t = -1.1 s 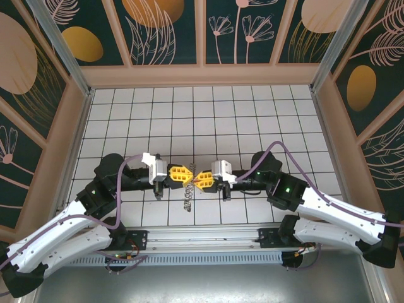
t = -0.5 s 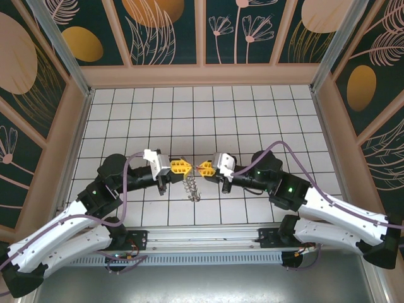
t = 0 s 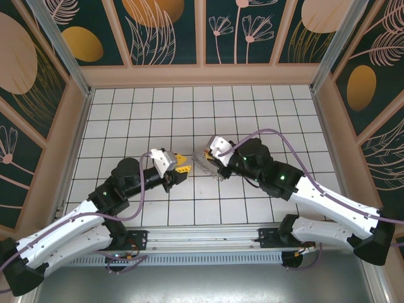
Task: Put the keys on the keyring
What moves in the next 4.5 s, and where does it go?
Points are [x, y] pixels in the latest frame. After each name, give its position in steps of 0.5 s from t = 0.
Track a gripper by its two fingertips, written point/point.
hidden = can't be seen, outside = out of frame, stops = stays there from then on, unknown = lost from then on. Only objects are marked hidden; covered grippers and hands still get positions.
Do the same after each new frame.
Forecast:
metal disc with keyrings: [206, 165] [201, 156] stops
key with red tag: [209, 155] hidden hidden hidden hidden [223, 167] stops
robot's left gripper: [187, 160]/[191, 166] [171, 153]/[189, 167] [153, 154]/[174, 164] [149, 155]/[171, 164] [159, 157]/[179, 167] [159, 156]/[180, 166] [132, 143]/[158, 143] [109, 136]/[132, 129] [106, 143]/[128, 138] [106, 141]/[129, 136]
robot's right gripper: [207, 153]/[207, 153] [206, 145]/[206, 145] [187, 133]/[187, 133] [203, 141]/[203, 141] [219, 163]/[219, 163] [223, 164]/[227, 163] [235, 142]/[258, 136] [268, 142]/[290, 143] [269, 141]/[290, 143] [273, 136]/[295, 140]

